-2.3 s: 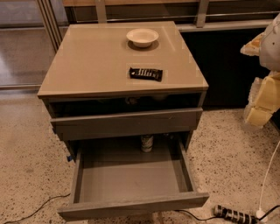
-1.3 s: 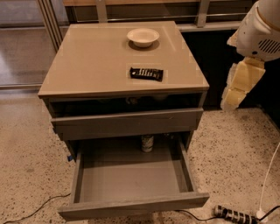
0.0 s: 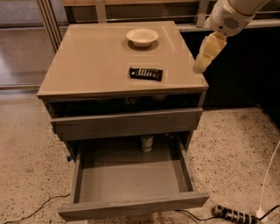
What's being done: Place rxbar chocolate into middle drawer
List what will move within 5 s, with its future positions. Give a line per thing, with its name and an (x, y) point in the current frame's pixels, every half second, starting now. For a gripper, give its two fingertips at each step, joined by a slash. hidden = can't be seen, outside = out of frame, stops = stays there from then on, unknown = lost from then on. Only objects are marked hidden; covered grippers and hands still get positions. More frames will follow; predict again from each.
robot gripper with yellow fingers: (198, 71)/(205, 23) (193, 71)/(201, 24) (189, 70)/(197, 25) (179, 70)/(185, 28) (171, 71)/(176, 32) (163, 72)/(167, 34) (159, 74)/(164, 37) (154, 80)/(157, 45) (150, 82)/(152, 47) (149, 81)/(150, 46) (148, 81)/(148, 47)

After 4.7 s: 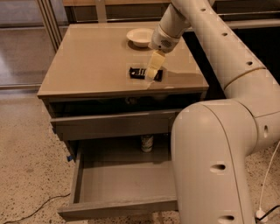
robot gripper with yellow fingers: (148, 81)/(149, 46) (148, 82)/(148, 47) (147, 83)/(148, 49) (147, 84)/(148, 51) (147, 86)/(148, 54) (146, 87)/(148, 57) (147, 85)/(148, 57) (146, 83)/(147, 58) (145, 83)/(146, 60) (144, 82)/(145, 63) (144, 80)/(143, 67)

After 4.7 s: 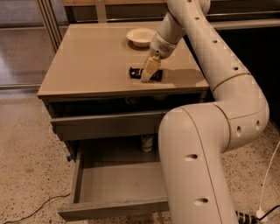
black rxbar chocolate bar: (146, 74) (146, 74) (146, 73) (146, 73) (146, 71) (146, 66) (152, 61) (161, 56) (164, 51) (164, 50) (165, 58)
robot gripper with yellow fingers: (144, 81)/(144, 65) (144, 80)/(143, 68) (144, 79)/(142, 69) (144, 78)/(142, 69) (144, 75)/(142, 66) (144, 71)/(141, 62) (150, 66)/(147, 57) (159, 61)/(156, 52) (161, 57)/(158, 47) (161, 57)/(158, 45) (163, 65)/(160, 54)

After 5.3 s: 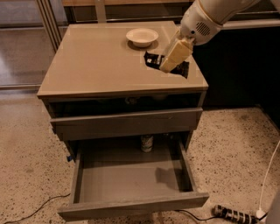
black rxbar chocolate bar: (167, 65) (164, 78) (158, 93) (153, 102) (146, 113) (142, 125) (140, 129) (140, 135) (137, 144) (133, 154) (131, 161)
robot gripper with yellow fingers: (164, 71)/(161, 60) (161, 85)/(159, 73) (156, 101)/(154, 88) (151, 110)/(149, 97) (144, 120)/(143, 109) (141, 133)/(139, 121) (140, 137)/(137, 125) (138, 143)/(137, 131) (136, 151)/(134, 139) (133, 161)/(131, 150) (131, 168)/(129, 156)

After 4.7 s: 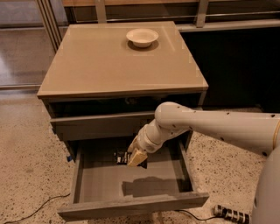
black rxbar chocolate bar: (131, 159) (131, 162) (133, 166) (134, 172) (134, 175) (133, 178) (132, 180) (132, 182) (133, 182) (133, 181) (133, 178)
robot gripper with yellow fingers: (131, 166)/(129, 154) (131, 169)/(129, 157) (133, 173)/(130, 161) (134, 178)/(132, 166) (134, 182)/(132, 170) (133, 185)/(131, 172) (132, 186)/(130, 174) (132, 188)/(129, 176) (132, 189)/(130, 177) (132, 187)/(130, 175) (132, 184)/(130, 169)

